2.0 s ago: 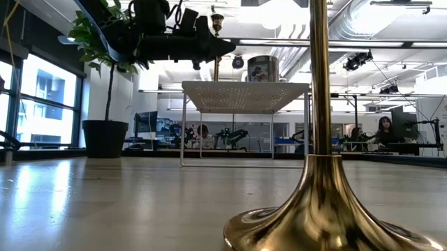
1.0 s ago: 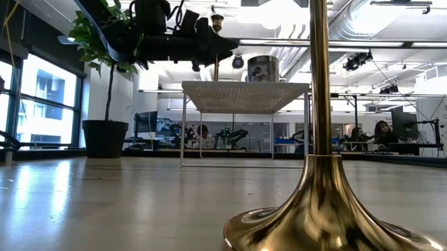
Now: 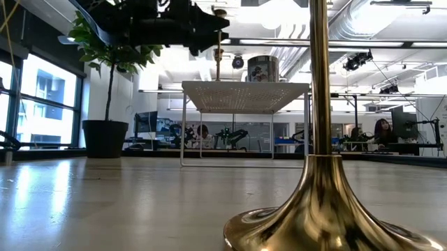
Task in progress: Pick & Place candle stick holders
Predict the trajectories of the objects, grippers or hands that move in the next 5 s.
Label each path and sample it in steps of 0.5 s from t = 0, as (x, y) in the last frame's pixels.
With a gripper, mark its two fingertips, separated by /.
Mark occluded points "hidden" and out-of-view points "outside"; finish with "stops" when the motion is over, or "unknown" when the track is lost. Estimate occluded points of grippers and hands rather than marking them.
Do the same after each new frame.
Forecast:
robot's left gripper: (228, 35)/(228, 23) (225, 40)/(229, 30) (215, 42)/(220, 32) (198, 46)/(201, 37) (172, 17)/(157, 0) outside outside outside outside outside outside

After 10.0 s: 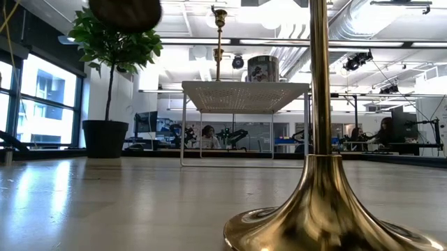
candle jar with orange label: (124, 4) (131, 3) (138, 2) (142, 1) (143, 1) (142, 1) (139, 0) (138, 0) (140, 1) (156, 2) (177, 2)

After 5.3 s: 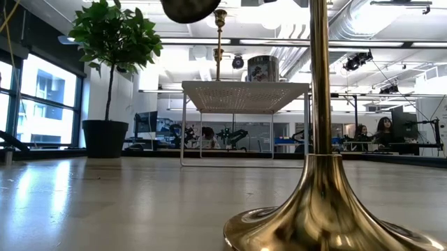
candle jar with orange label: (190, 1) (202, 3) (218, 1) (217, 0) (216, 0) (215, 2) (216, 3) hidden hidden hidden (320, 14)
robot's right gripper: outside outside outside outside outside outside outside outside outside outside (291, 19)/(308, 27)

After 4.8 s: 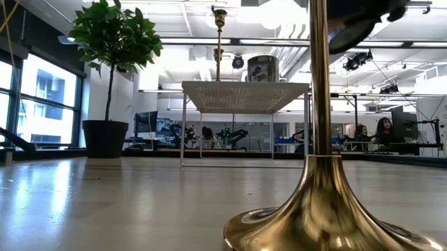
candle jar with orange label: (342, 21) (287, 3) (268, 20) (278, 20) (332, 10) (350, 20) (346, 27) (333, 29) (319, 32) (306, 37) (298, 46)
robot's right gripper: (311, 17)/(330, 23) outside/(274, 1) (248, 8)/(255, 24) (253, 9)/(258, 25) outside/(309, 14) (343, 0)/(328, 24) (337, 9)/(325, 28) (320, 21)/(312, 38) (306, 18)/(298, 35) (295, 23)/(291, 39) (287, 31)/(283, 46)

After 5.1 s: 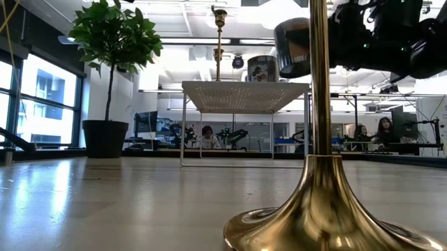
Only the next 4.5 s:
candle jar with orange label: (297, 47) (289, 52) (283, 56) (282, 59) (281, 60) (282, 59) (283, 59) (278, 58) (273, 58) (270, 59)
robot's right gripper: (285, 35)/(281, 49) (276, 45)/(274, 58) (270, 49)/(270, 61) (270, 52)/(269, 65) (270, 56)/(269, 71) (271, 45)/(269, 63) (273, 37)/(270, 55) (262, 39)/(262, 53) (252, 28)/(253, 38) (247, 34)/(255, 37)

